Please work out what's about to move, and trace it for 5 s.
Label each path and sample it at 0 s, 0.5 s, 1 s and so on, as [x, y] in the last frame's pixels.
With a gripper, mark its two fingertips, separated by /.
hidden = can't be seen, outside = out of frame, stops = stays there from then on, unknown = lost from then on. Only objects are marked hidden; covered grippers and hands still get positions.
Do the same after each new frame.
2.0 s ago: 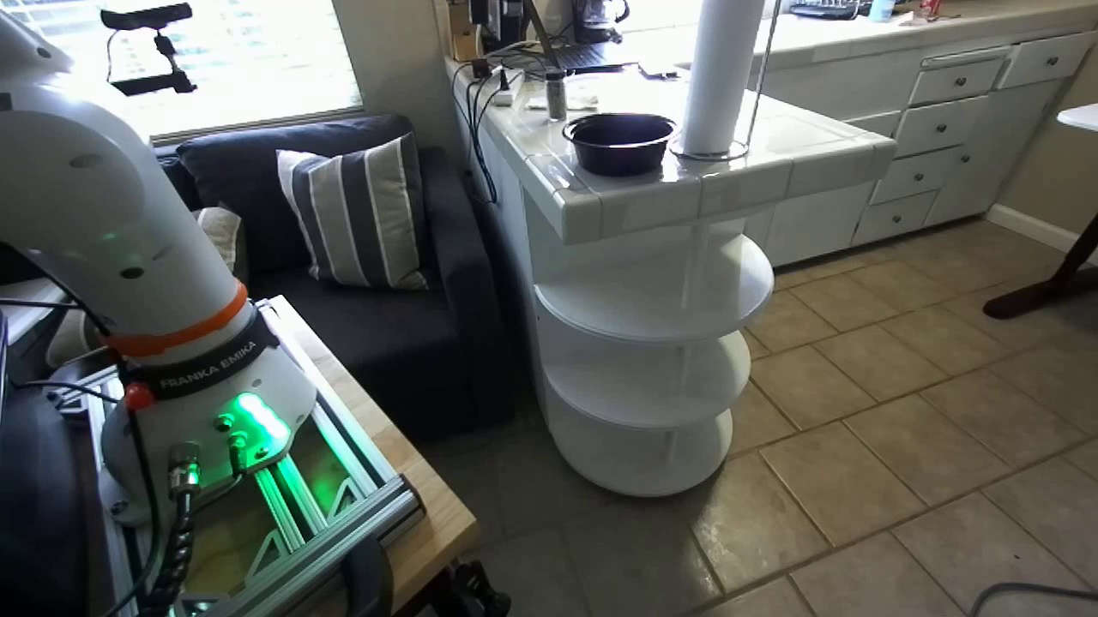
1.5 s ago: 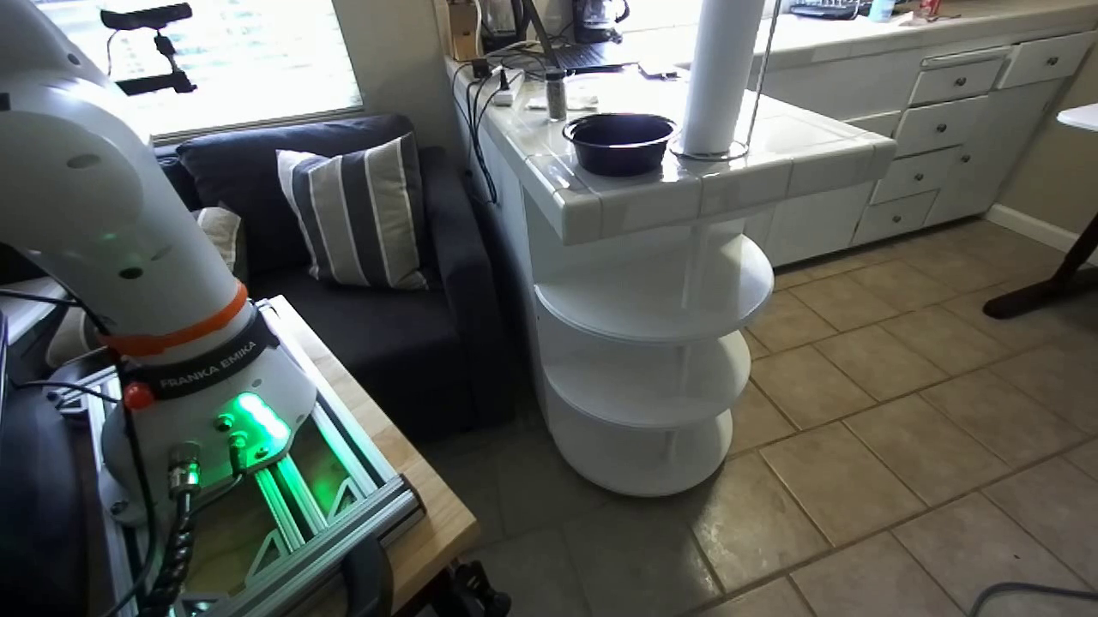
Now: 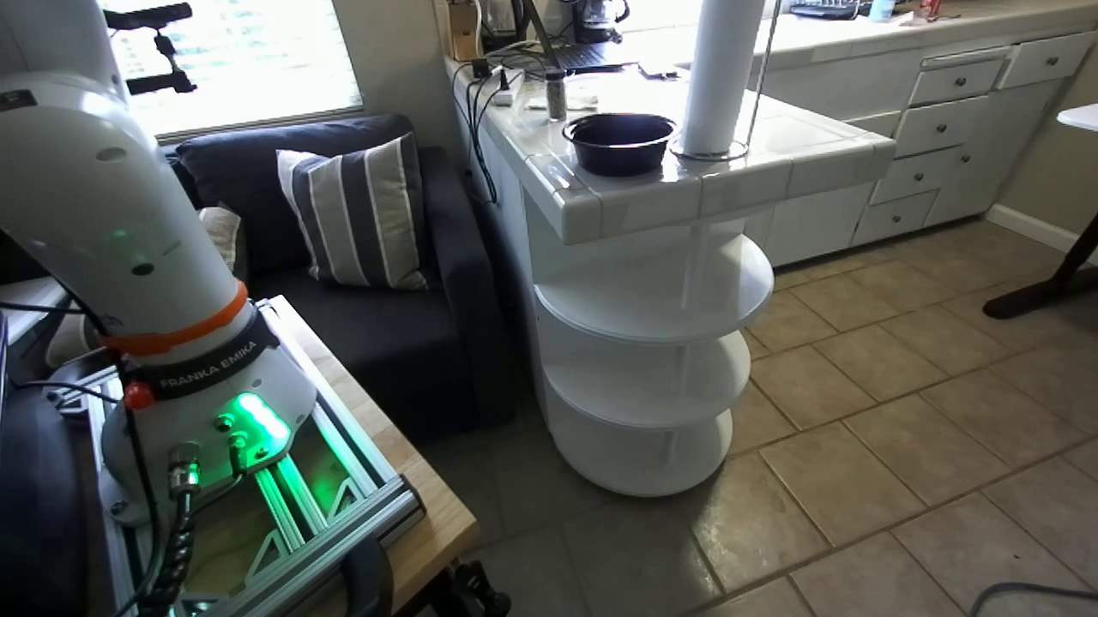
gripper: outside outside outside outside outside outside outside outside outside [710, 8]/[710, 8] [706, 34]/[706, 34]

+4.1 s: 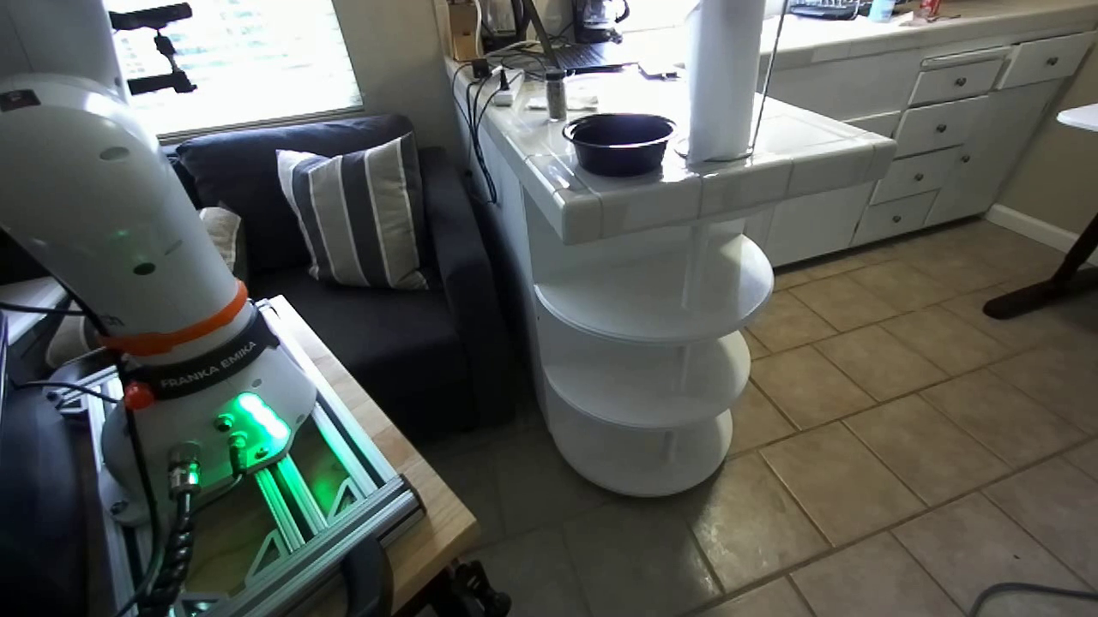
black plastic bowl: [619, 142] [619, 142] [619, 142] [618, 142] [615, 142] [613, 142] [611, 142] [611, 142] [593, 141] [569, 138] [558, 137]
paper towel roll on metal holder: [726, 72] [722, 74] [721, 75] [719, 75] [716, 75] [710, 73] [701, 72] [695, 72] [679, 72] [661, 73] [650, 74]
gripper: outside [709, 14]/[709, 15] [706, 39]/[706, 39] [698, 45]/[698, 45] [684, 14]/[684, 14] outside outside outside [622, 8]/[622, 8] [616, 49]/[616, 49] [620, 59]/[620, 59]

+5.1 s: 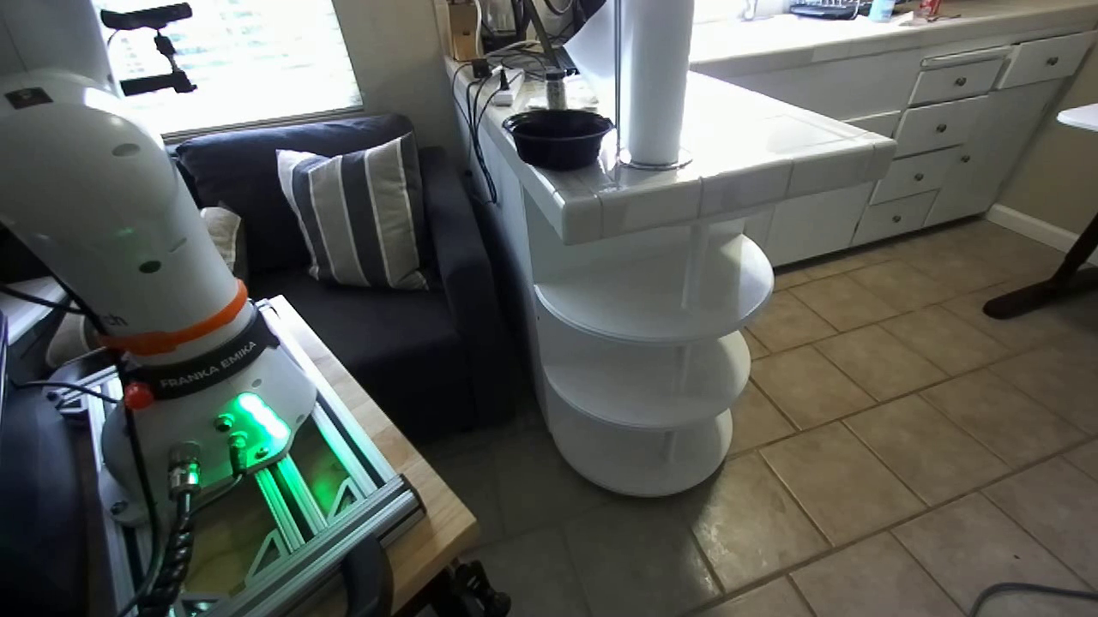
gripper: [621, 60]/[621, 60] [628, 75]/[628, 75] [635, 85]/[635, 85] [633, 104]/[633, 104] [636, 123]/[636, 123] [636, 138]/[635, 138] [635, 143]/[635, 143] [628, 102]/[628, 102] [610, 55]/[610, 55] [583, 51]/[583, 51] [571, 63]/[571, 63]

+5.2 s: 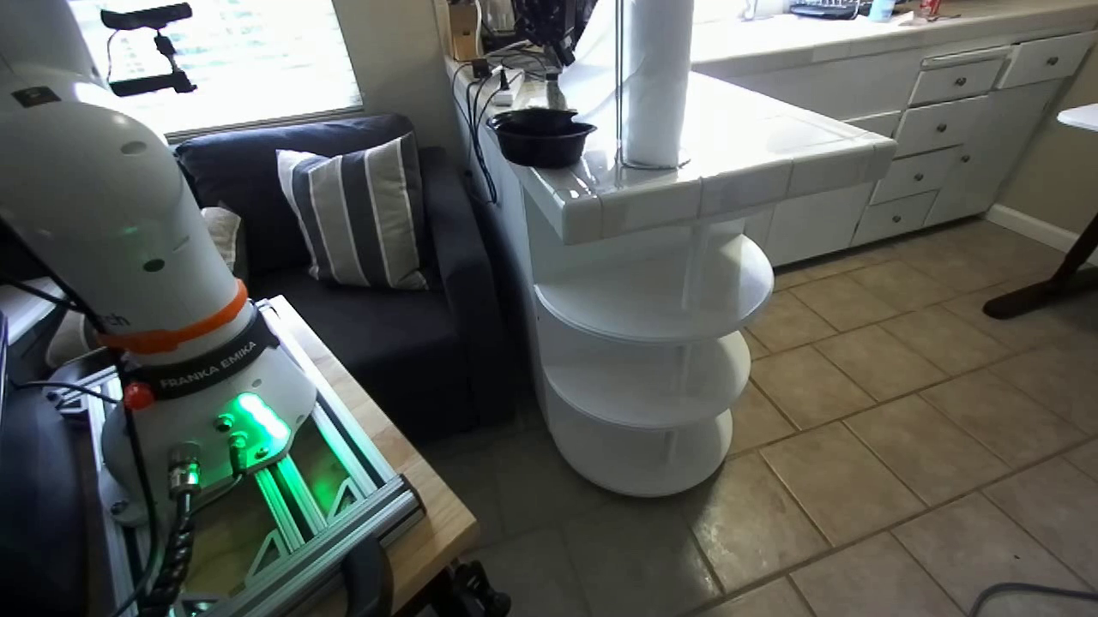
paper towel roll on metal holder: [650, 77] [650, 77] [650, 76] [647, 75] [644, 74] [639, 74] [638, 74] [635, 74] [631, 74] stops
gripper: [572, 60]/[572, 60] [588, 25]/[588, 26] outside outside outside outside [522, 6]/[521, 6] [517, 44]/[517, 44] [513, 74]/[512, 75] [517, 86]/[517, 86] [530, 77]/[530, 77]

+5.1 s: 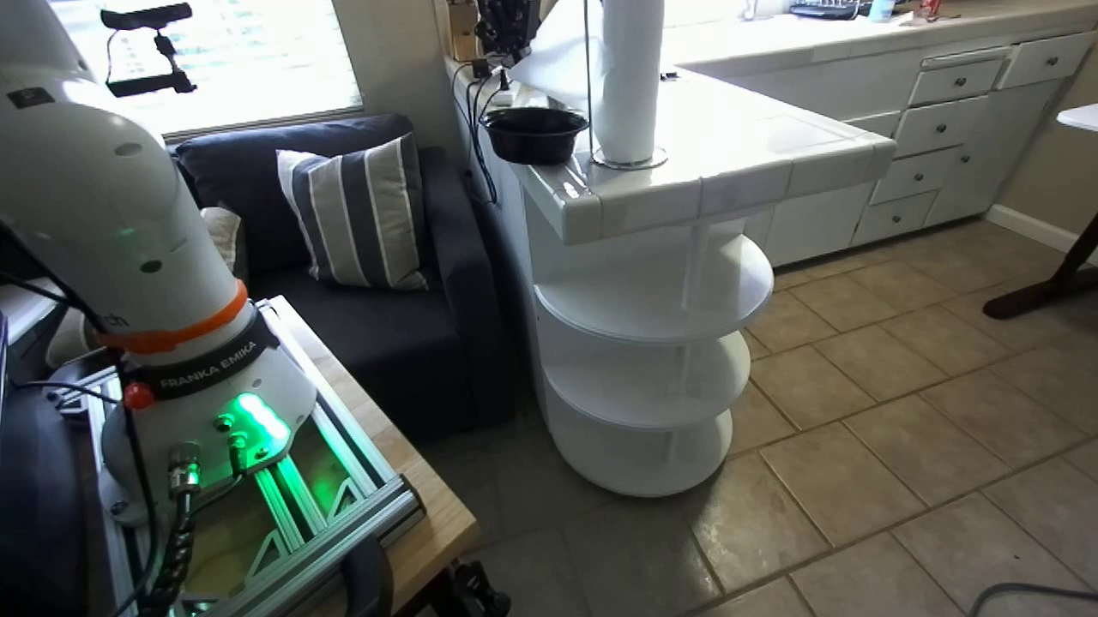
black plastic bowl: [534, 134] [517, 139] [501, 143] [496, 420] [470, 545] [470, 519] stops
gripper: [530, 72]/[530, 72] [500, 37]/[500, 37] [518, 18]/[518, 18] [559, 30]/[559, 30] [614, 28]/[613, 28] [630, 80]/[630, 80] [638, 120]/[638, 120] [648, 154]/[647, 154] [652, 169]/[651, 169] [663, 179]/[663, 179] [689, 178]/[689, 178]

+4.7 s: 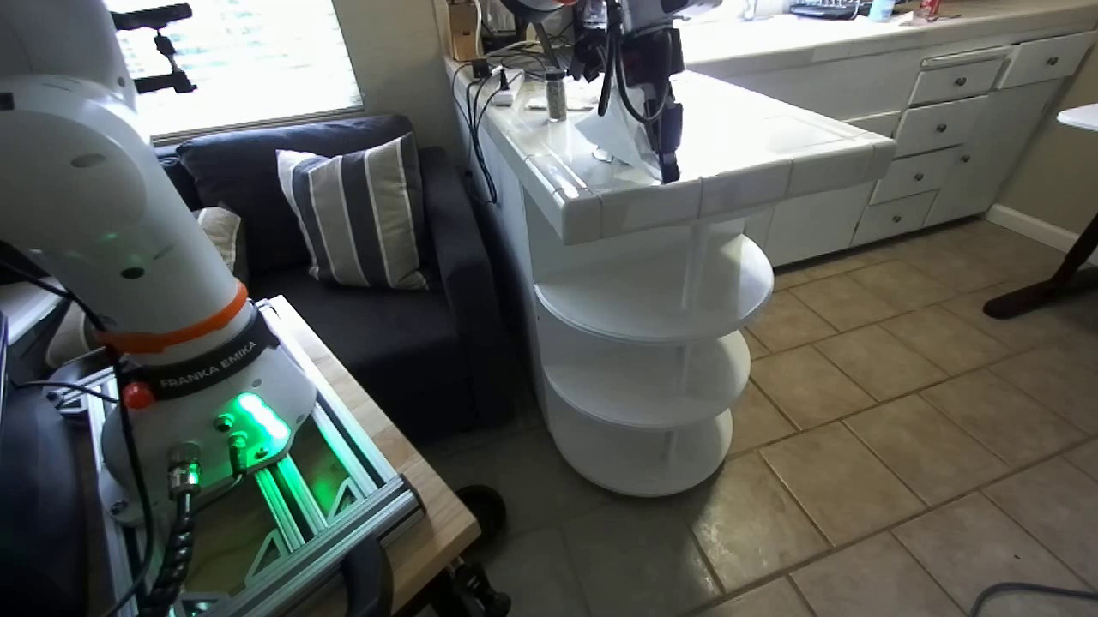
paper towel roll on metal holder: [630, 74] [636, 74] [643, 74] [647, 75] [650, 76] stops
gripper: [674, 179]/[674, 179] [699, 180]/[699, 180] [719, 187]/[719, 187] [713, 213]/[713, 214] [708, 230]/[708, 230] [710, 241]/[710, 241] [703, 262]/[702, 262] [701, 272]/[701, 272] [701, 276]/[701, 276] [669, 235]/[669, 235] [622, 129]/[622, 130]

